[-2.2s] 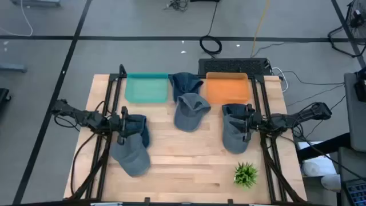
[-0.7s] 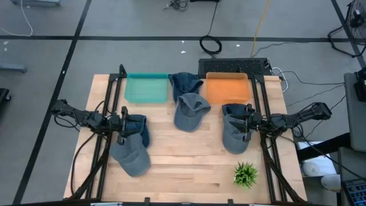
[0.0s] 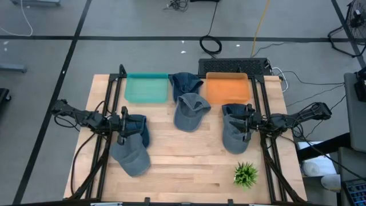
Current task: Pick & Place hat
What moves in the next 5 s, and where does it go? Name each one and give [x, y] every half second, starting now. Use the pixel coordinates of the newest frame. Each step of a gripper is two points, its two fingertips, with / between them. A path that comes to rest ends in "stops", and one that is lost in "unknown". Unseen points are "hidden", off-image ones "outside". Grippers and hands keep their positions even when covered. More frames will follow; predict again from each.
robot's right gripper: [229, 123]/[229, 117] [229, 123]/[229, 117] [229, 123]/[230, 112] [230, 116]/[234, 104] [230, 108]/[235, 95] [229, 111]/[233, 98] [232, 116]/[233, 103] [234, 123]/[232, 111] [230, 124]/[229, 113] [231, 125]/[229, 114] [230, 127]/[228, 116]

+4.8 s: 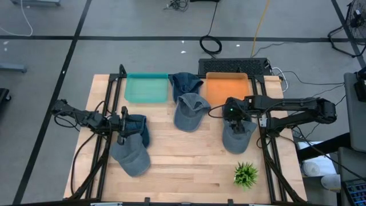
gray baseball cap: [237, 133] [238, 135] [239, 136] [236, 137] [228, 137] [217, 128] [207, 115] [202, 108] [200, 115] [195, 114] [192, 113]
robot's right gripper: [229, 126]/[228, 115] [230, 128]/[229, 119] [229, 123]/[229, 123] [225, 123]/[225, 123] [222, 124]/[222, 124] [220, 119]/[220, 119] [216, 108]/[216, 108] [212, 103]/[212, 103] [212, 109]/[212, 109] [208, 104]/[208, 104] [200, 102]/[200, 102]

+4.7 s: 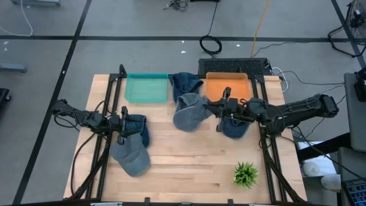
gray baseball cap: [193, 113] [191, 113] [190, 112] [190, 112] [190, 112] [189, 110] [187, 109] stops
robot's left gripper: [141, 122]/[141, 131] [141, 121]/[140, 131] [141, 120]/[139, 129] [141, 120]/[139, 129] [141, 120]/[139, 129] [141, 120]/[140, 130] [137, 112]/[138, 121] [139, 106]/[140, 116] [157, 112]/[158, 123] [165, 105]/[169, 115] [170, 116]/[170, 126]
robot's right gripper: [203, 104]/[203, 104] [200, 102]/[200, 102] [200, 103]/[200, 103] [200, 105]/[200, 105] [200, 104]/[200, 104] [200, 103]/[200, 103] [199, 100]/[199, 100] [193, 98]/[193, 98] stops

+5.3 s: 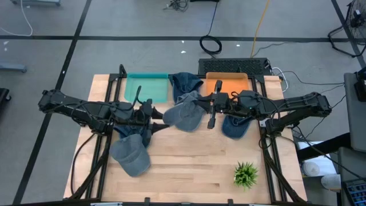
gray baseball cap: [185, 108] [185, 107] [186, 107] [186, 109] [184, 116] [179, 125] [172, 140] [170, 153] [174, 145] [181, 156] [182, 154]
robot's left gripper: [170, 118]/[170, 126] [170, 120]/[170, 121] [170, 119]/[170, 119] [169, 121]/[169, 121] [164, 128]/[164, 128] [160, 133]/[160, 134] [154, 147]/[153, 147] [151, 153]/[151, 153] [157, 148]/[157, 148] [162, 156]/[162, 156] [163, 155]/[163, 156]
robot's right gripper: [193, 100]/[193, 100] [193, 100]/[193, 100] [193, 100]/[193, 100] [192, 108]/[193, 103] [196, 121]/[197, 108] [200, 131]/[200, 119] [205, 137]/[204, 128] [205, 147]/[205, 145] [201, 149]/[200, 153] [199, 151]/[199, 156] [198, 155]/[200, 159]

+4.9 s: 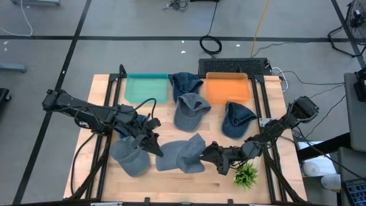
gray baseball cap: [182, 154] [182, 153] [187, 150] [192, 147] [198, 129] [201, 117] [206, 109] [205, 103] [204, 97] stops
robot's left gripper: [163, 155]/[163, 156] [164, 155]/[164, 155] [165, 152]/[165, 152] [169, 143]/[168, 144] [178, 120]/[178, 122] [179, 99]/[179, 105] [179, 99]/[179, 111] [178, 101]/[179, 114] [183, 101]/[183, 111] [189, 102]/[189, 110] [192, 100]/[193, 107]
robot's right gripper: [198, 154]/[200, 159] [197, 155]/[199, 157] [201, 158]/[201, 158] [212, 157]/[212, 157] [210, 147]/[210, 147] [215, 130]/[215, 130] [223, 107]/[224, 106] [219, 92]/[219, 92] [217, 88]/[217, 88] stops

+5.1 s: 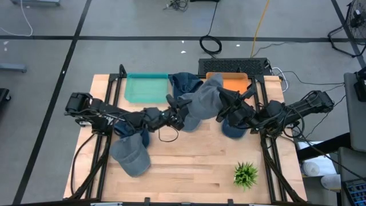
gray baseball cap: [204, 100] [203, 104] [202, 104] [200, 98] [200, 100] [201, 111] [202, 119] [202, 120] [223, 113] [239, 102] [245, 92]
robot's left gripper: [192, 101]/[193, 107] [189, 102]/[189, 103] [184, 100]/[184, 101] [175, 93]/[176, 93] [177, 97]/[177, 97] [181, 108]/[181, 108] [180, 115]/[180, 115] [180, 116]/[180, 116] [173, 106]/[176, 111] [167, 94]/[175, 103] [171, 89]/[180, 100]
robot's right gripper: [216, 89]/[216, 89] [214, 92]/[215, 90] [213, 99]/[216, 95] [224, 100]/[232, 94] [225, 115]/[233, 108] [217, 127]/[221, 120] [219, 127]/[223, 120] [220, 125]/[220, 125] [232, 114]/[232, 114] [243, 95]/[243, 95] [232, 79]/[232, 79]

